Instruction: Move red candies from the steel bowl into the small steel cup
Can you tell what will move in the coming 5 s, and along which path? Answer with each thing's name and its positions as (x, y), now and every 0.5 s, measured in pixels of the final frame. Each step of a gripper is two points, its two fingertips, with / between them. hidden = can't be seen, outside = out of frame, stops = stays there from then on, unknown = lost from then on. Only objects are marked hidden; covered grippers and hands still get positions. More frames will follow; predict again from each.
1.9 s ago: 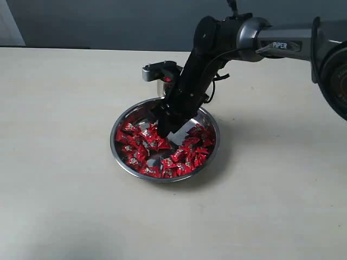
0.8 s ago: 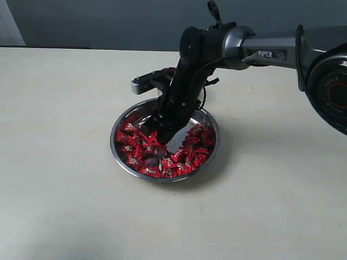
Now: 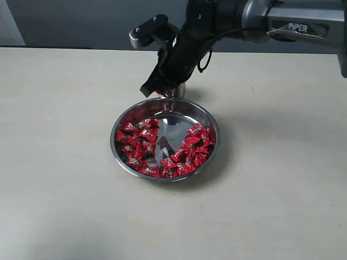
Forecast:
red wrapped candy: (160, 90) hidden (176, 77) hidden hidden hidden hidden hidden hidden hidden (176, 78)
red wrapped candy: (149, 134) (149, 134) (149, 134) (149, 134) (149, 134) (149, 134) (149, 134) (149, 134) (150, 133) (151, 121) (152, 92)
robot's right gripper: (159, 90)/(159, 90) (170, 58)/(170, 58) (174, 63)/(176, 62) (154, 96)/(167, 91) (147, 116)/(160, 111) (144, 115)/(156, 108) (135, 119)/(152, 110) (136, 119)/(153, 111) (142, 129)/(154, 124) (143, 118)/(148, 115) (144, 88)/(149, 85)

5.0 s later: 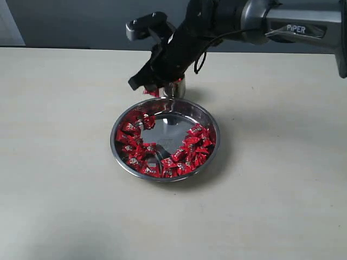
red wrapped candy: (152, 92) (174, 55) (174, 68) (173, 77) hidden hidden hidden hidden (173, 77) (173, 77) hidden
red wrapped candy: (149, 122) (149, 122) (149, 122) (149, 122) (149, 122) (149, 123) (157, 99) (165, 76) (170, 65) (168, 74) (168, 76)
robot's right gripper: (144, 88)/(149, 85) (168, 50)/(173, 48) (170, 62)/(175, 60) (165, 66)/(178, 62) (140, 100)/(155, 94) (139, 119)/(154, 114) (146, 117)/(147, 117) (153, 70)/(153, 70) (173, 57)/(173, 57) (170, 66)/(177, 64) (150, 101)/(161, 97)

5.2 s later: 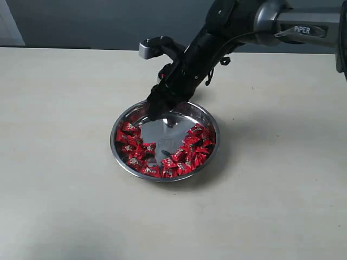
red wrapped candy: (149, 148) (149, 148) (147, 149) (145, 146) (145, 146) hidden hidden hidden hidden hidden (165, 76)
robot's right gripper: (147, 117)/(159, 110) (145, 145)/(156, 137) (145, 149)/(153, 143) (148, 124)/(148, 124) (138, 135)/(150, 127) (138, 151)/(150, 144) (144, 126)/(149, 122) (153, 69)/(158, 65) (171, 60)/(177, 57) (171, 71)/(177, 68) (169, 73)/(175, 71)

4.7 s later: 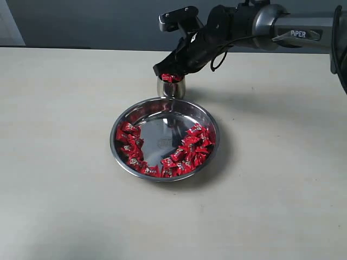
red wrapped candy: (136, 153) (136, 153) (136, 153) (136, 153) (136, 153) (136, 153) (136, 153) (136, 153) (136, 153) (137, 145) (154, 105)
robot's right gripper: (170, 72)/(177, 70) (167, 74)/(177, 70) (166, 74)/(178, 70) (166, 60)/(177, 56) (163, 59)/(175, 56) (151, 94)/(163, 91) (135, 133)/(147, 129) (120, 145)/(133, 141) (126, 151)/(137, 147) (132, 150)/(133, 149) (155, 104)/(155, 104)

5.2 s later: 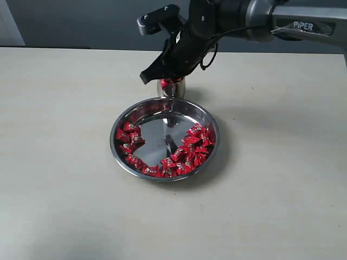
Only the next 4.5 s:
red wrapped candy: (165, 82) (176, 62) (178, 67) stops
robot's right gripper: (163, 81)/(163, 81) (175, 54)/(175, 54) (170, 66)/(179, 64) (170, 49)/(178, 47) (188, 37)/(188, 37) (251, 64)/(251, 64) outside outside stops

